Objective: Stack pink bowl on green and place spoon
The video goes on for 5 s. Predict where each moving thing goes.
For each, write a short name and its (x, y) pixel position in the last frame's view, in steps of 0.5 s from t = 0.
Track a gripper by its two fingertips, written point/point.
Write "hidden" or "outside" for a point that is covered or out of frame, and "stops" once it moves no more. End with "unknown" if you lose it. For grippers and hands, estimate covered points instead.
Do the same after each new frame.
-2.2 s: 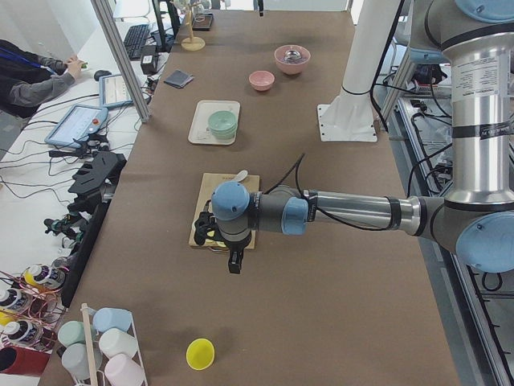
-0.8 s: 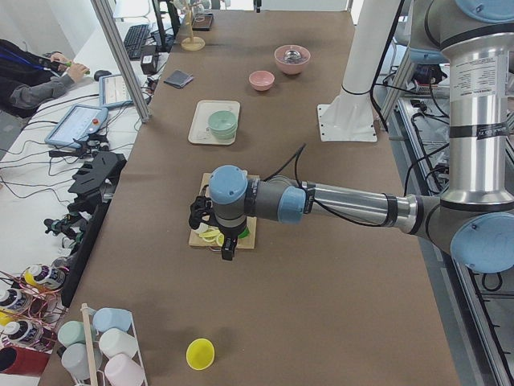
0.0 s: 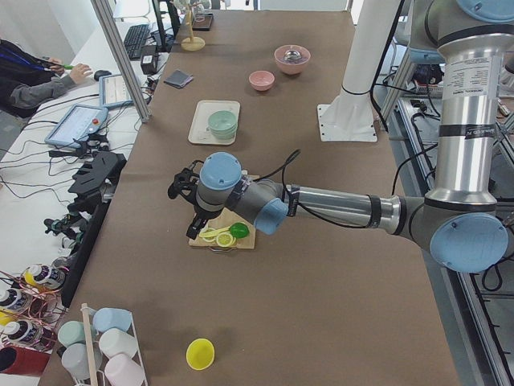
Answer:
small pink bowl: (261, 80) (261, 80) (261, 80) (261, 80) (261, 80) (255, 79) (250, 77) (235, 80) (222, 91) (217, 112) (218, 116)
robot's right gripper: (248, 7)/outside (247, 17)/(242, 11) (250, 52)/(245, 46) (255, 72)/(249, 64) (258, 78)/(253, 71) (256, 77)/(256, 76) (249, 72)/(249, 72) (235, 69)/(235, 68) (223, 81)/(223, 81) (220, 102)/(220, 101) (221, 107)/(222, 107)

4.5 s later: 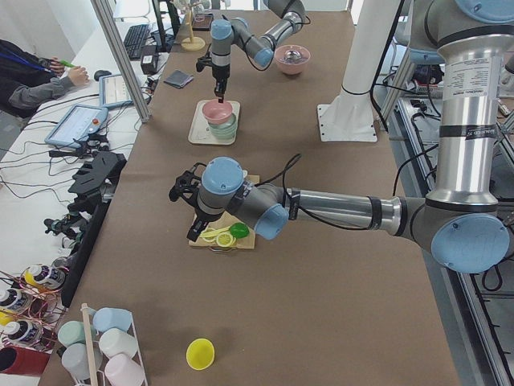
robot's left gripper: (195, 234)/(211, 211) (195, 234)/(211, 211) (195, 234)/(211, 211) (195, 234)/(211, 211) (195, 235)/(211, 211) (201, 233)/(210, 207) (214, 213)/(212, 189) (220, 199)/(215, 180) (227, 192)/(222, 175) (231, 190)/(228, 180) (232, 190)/(229, 181)
robot's right gripper: (220, 101)/(220, 101) (221, 107)/(222, 107) (222, 111)/(223, 111) (223, 112)/(223, 111) (222, 112)/(223, 109) (213, 97)/(216, 88) (209, 65)/(210, 57) (208, 38)/(209, 29) (224, 20)/(223, 11) stops

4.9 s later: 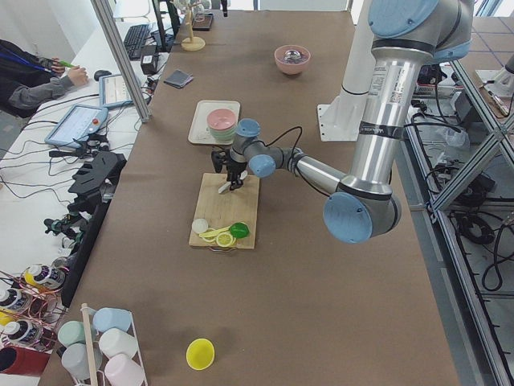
white spoon: (233, 182) (233, 179) (233, 176) (225, 152) (217, 128) (213, 118) (215, 120) stops
robot's left gripper: (232, 190)/(229, 181) (231, 187)/(230, 184) (228, 179)/(227, 176) (217, 148)/(216, 146) (210, 125)/(209, 123) (210, 123)/(209, 121) (215, 123)/(214, 121) (217, 123)/(216, 120) (218, 124)/(215, 117) (219, 127)/(218, 114) (211, 146)/(215, 133)
robot's right gripper: (227, 17)/(226, 8) (227, 18)/(227, 9) (230, 19)/(229, 10) (239, 19)/(238, 10) (246, 16)/(245, 8) (248, 15)/(248, 7) (249, 15)/(248, 7) (249, 15)/(249, 7) (250, 16)/(249, 7) (251, 15)/(251, 7) (253, 12)/(253, 3)

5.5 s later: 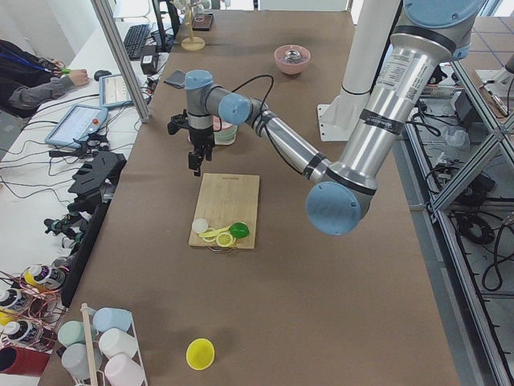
robot's left gripper: (195, 185)/(207, 171) (197, 235)/(211, 214) (204, 279)/(219, 252) (222, 307)/(236, 279) (218, 305)/(232, 276) (216, 309)/(230, 280) (224, 305)/(231, 274) (226, 291)/(234, 261) (225, 287)/(233, 258) stops

